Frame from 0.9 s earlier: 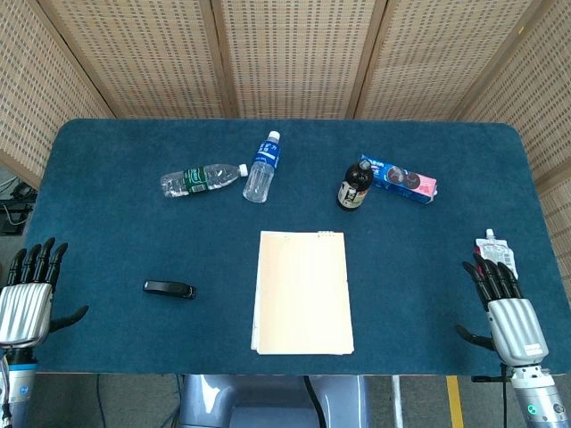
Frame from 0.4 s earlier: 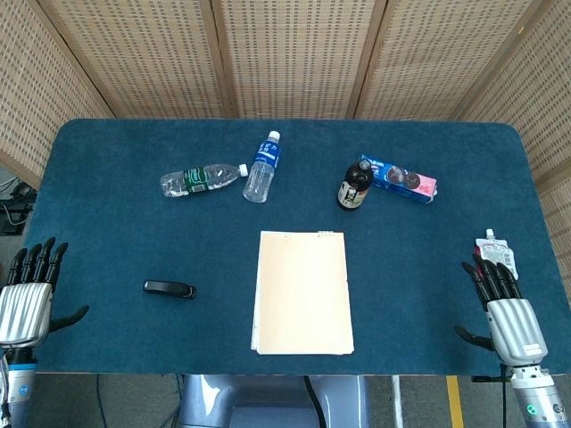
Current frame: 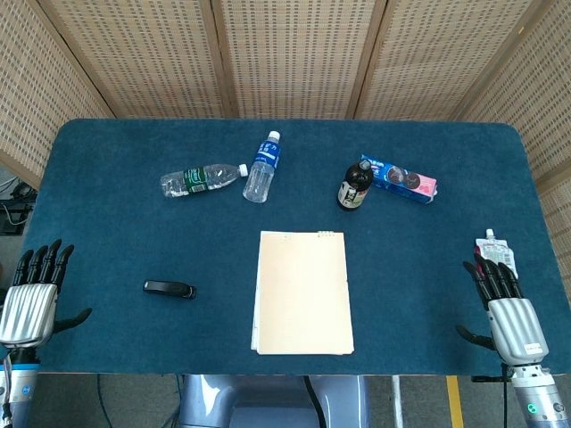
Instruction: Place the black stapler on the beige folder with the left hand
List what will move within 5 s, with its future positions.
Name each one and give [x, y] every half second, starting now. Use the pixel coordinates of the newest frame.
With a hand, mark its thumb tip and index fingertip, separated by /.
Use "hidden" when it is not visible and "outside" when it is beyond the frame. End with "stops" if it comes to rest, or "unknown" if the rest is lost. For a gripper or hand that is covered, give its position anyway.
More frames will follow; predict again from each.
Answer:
black stapler: [170, 289] [170, 289] [170, 289] [170, 289] [170, 289] [173, 285] [188, 279] [226, 268] [275, 278] [295, 290] [302, 296]
left robot hand: [91, 309]/[72, 245] [115, 302]/[108, 253] [143, 298]/[142, 263] [162, 296]/[162, 269] [169, 297]/[170, 274] [175, 294]/[175, 275] [190, 290]/[190, 271] [229, 280]/[232, 257] [279, 290]/[287, 263] [299, 302]/[310, 275] [304, 305]/[319, 269]
right robot hand: [457, 326]/[464, 262] [458, 326]/[467, 261] [462, 324]/[473, 259] [465, 322]/[478, 257] [466, 322]/[479, 257] [466, 321]/[481, 256] [468, 321]/[483, 256] [472, 320]/[489, 254] [480, 316]/[501, 251] [486, 314]/[512, 248] [489, 312]/[516, 247]

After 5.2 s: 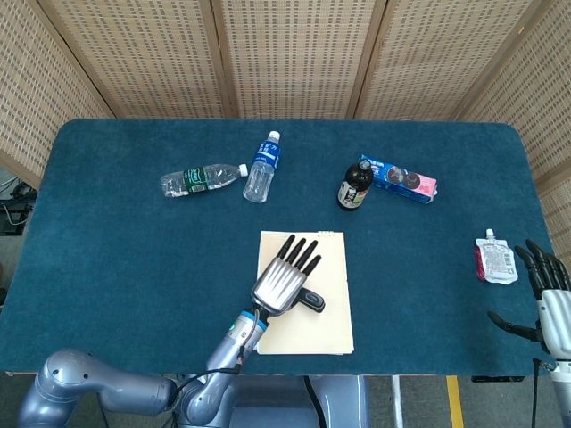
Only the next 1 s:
left robot hand: [302, 301]/[320, 256] [244, 278]/[259, 221] [142, 285]/[133, 223]
right robot hand: [488, 312]/[515, 247] [487, 314]/[511, 248] [478, 317]/[497, 252]

